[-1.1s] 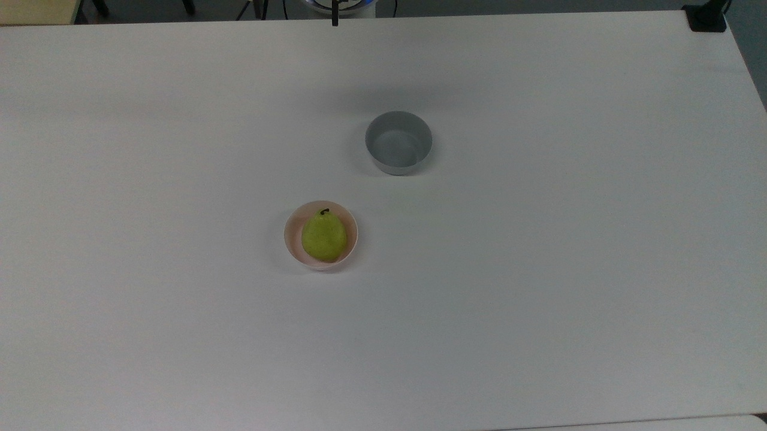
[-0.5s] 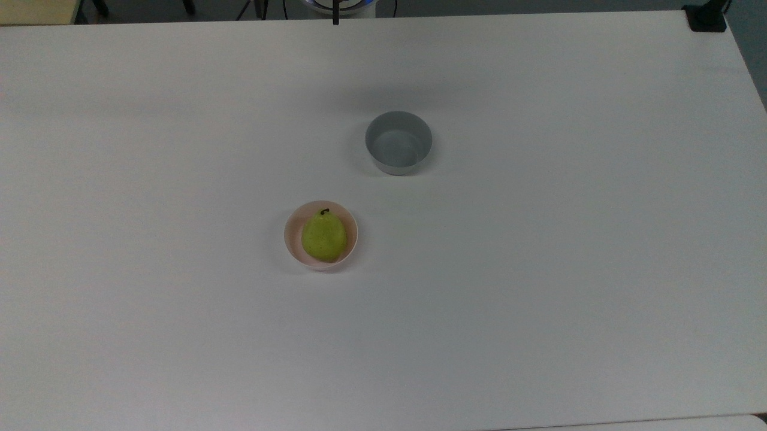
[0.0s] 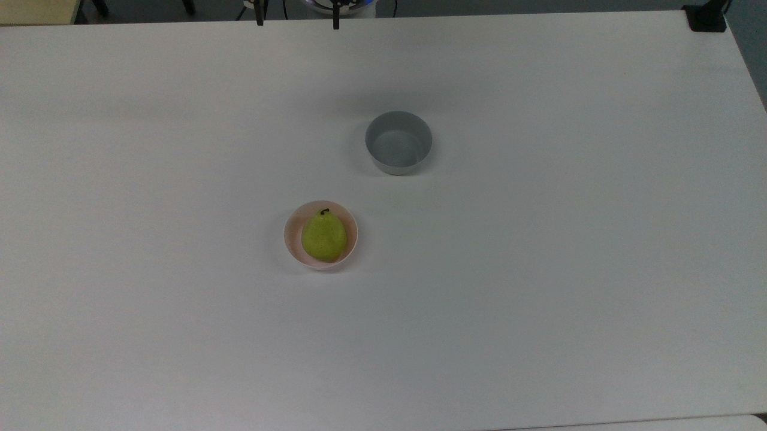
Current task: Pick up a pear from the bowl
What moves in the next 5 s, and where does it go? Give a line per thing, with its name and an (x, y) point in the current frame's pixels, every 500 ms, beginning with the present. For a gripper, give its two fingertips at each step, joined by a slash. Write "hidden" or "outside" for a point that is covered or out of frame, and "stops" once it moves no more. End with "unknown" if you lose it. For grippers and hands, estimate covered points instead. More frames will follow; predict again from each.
green pear: (324, 236) (324, 236) (324, 236) (324, 236) (324, 236) (324, 236) (324, 236) (323, 236) (322, 237) (319, 228) (305, 189)
gripper: (264, 22)/(332, 25) (266, 74)/(333, 75) (264, 140)/(326, 140) (284, 189)/(343, 187) (286, 213)/(343, 210) (293, 228)/(348, 224) (299, 234)/(350, 230) (299, 237)/(347, 233) (301, 238)/(342, 235) (298, 233)/(340, 230) (287, 183)/(335, 181)

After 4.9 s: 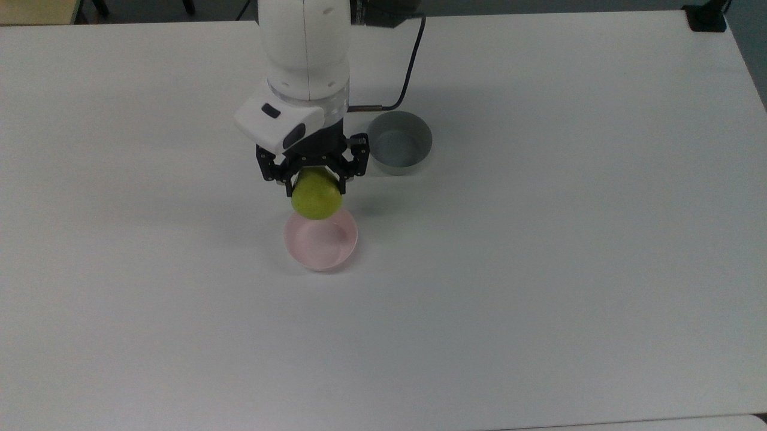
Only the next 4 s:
green pear: (316, 192) (254, 183) (180, 195) (184, 232) (183, 251) (185, 257) stops
gripper: (292, 194)/(339, 192) (229, 182)/(277, 179) (154, 195)/(203, 192) (162, 235)/(208, 232) (162, 252)/(206, 250) (157, 252)/(211, 248) (136, 234)/(198, 233) (211, 169)/(277, 167) (300, 93)/(366, 91)

